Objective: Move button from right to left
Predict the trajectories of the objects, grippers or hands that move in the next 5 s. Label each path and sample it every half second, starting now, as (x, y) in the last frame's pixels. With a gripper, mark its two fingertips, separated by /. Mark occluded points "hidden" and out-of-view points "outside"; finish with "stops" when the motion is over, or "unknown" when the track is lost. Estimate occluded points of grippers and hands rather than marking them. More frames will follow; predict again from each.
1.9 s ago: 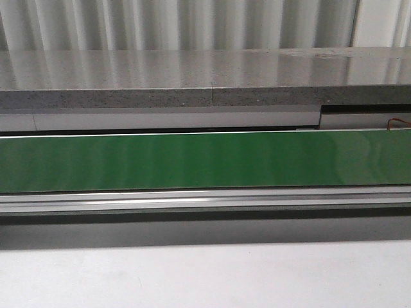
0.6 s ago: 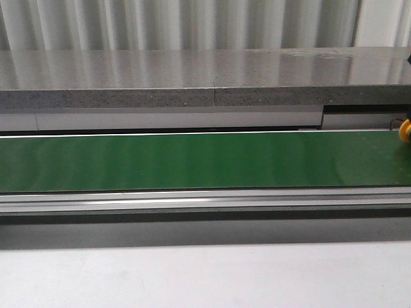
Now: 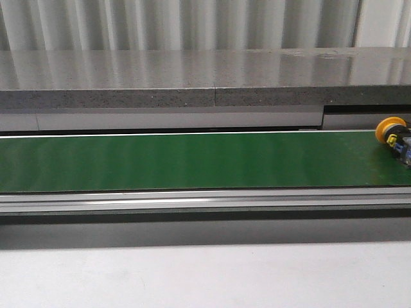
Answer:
push button with yellow cap and blue base: (408, 144) (385, 144) (362, 145) (338, 145) (314, 146) (290, 146) (268, 147) (245, 147) (222, 148) (200, 148) (176, 148)
robot's left gripper: outside outside outside outside outside outside outside outside outside outside outside/(21, 90)

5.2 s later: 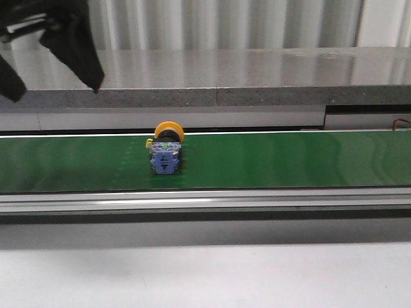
push button with yellow cap and blue base: (166, 148) (143, 148) (123, 149) (101, 129) (24, 53) hidden hidden hidden hidden hidden hidden
robot's left gripper: (25, 114)/(87, 108) (117, 135)/(171, 139) (109, 168)/(152, 175) (110, 160)/(134, 165) outside outside outside outside outside stops

